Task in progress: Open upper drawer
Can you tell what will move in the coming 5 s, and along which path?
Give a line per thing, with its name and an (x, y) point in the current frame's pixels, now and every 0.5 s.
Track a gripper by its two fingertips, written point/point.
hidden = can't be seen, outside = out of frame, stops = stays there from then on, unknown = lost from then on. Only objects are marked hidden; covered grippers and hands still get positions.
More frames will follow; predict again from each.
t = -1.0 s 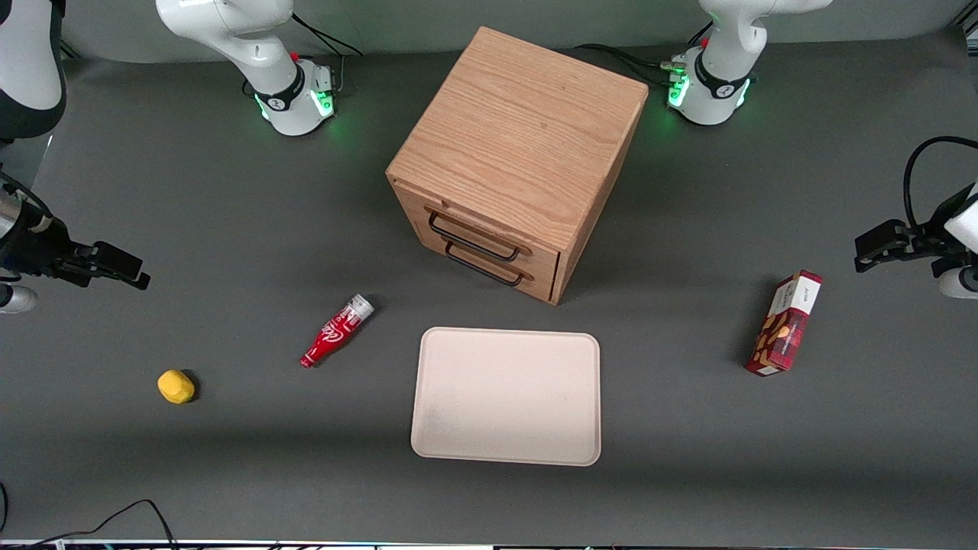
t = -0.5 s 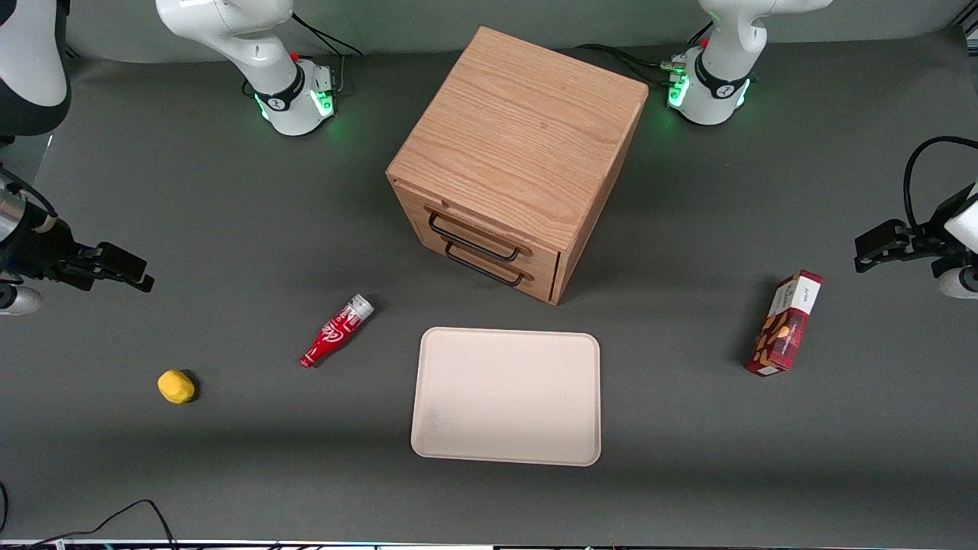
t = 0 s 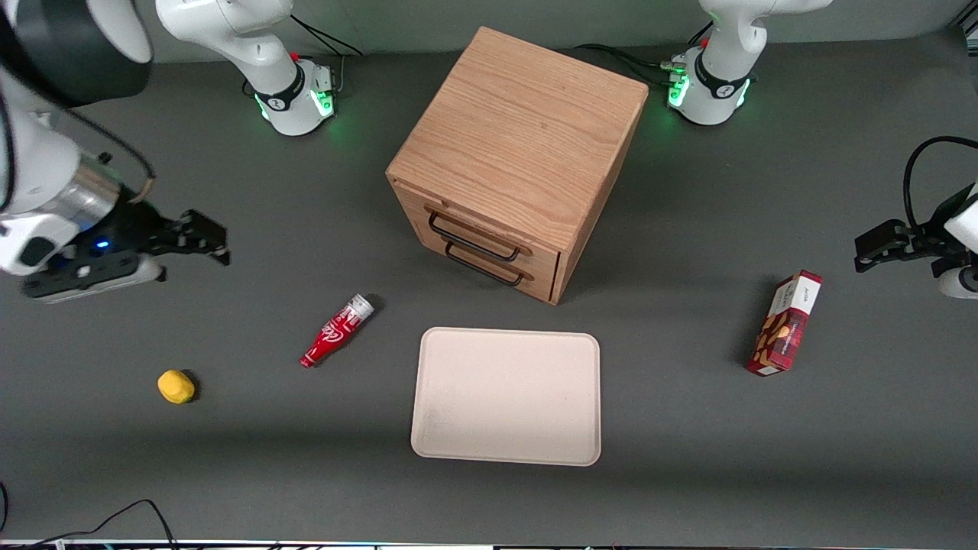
wooden upper drawer with black handle: (506, 177) (506, 177) (506, 177) (506, 177) (506, 177) (506, 177) (489, 208) (468, 246) (448, 283) stops
gripper: (168, 276)/(226, 261) (277, 256)/(326, 219) (376, 258)/(411, 214) (434, 276)/(459, 231) (449, 282)/(471, 237) (456, 288)/(476, 244) (446, 313)/(465, 268) (402, 364)/(426, 317) (361, 406)/(392, 359) (363, 408)/(396, 362) (328, 374)/(375, 329)

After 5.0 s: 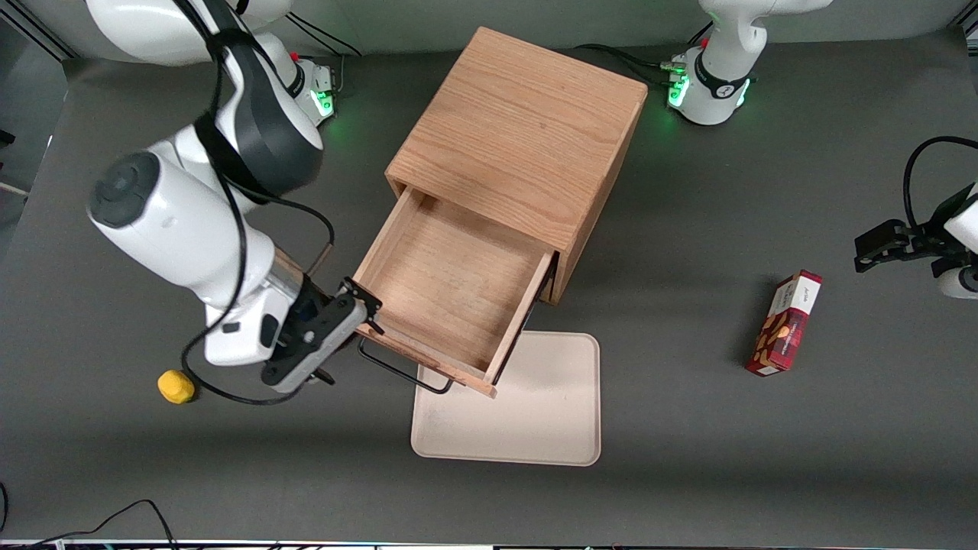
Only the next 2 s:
gripper: (332, 377)/(378, 332) (177, 333)/(242, 300) (106, 275)/(169, 264) (77, 263)/(134, 263) (70, 261)/(127, 262)

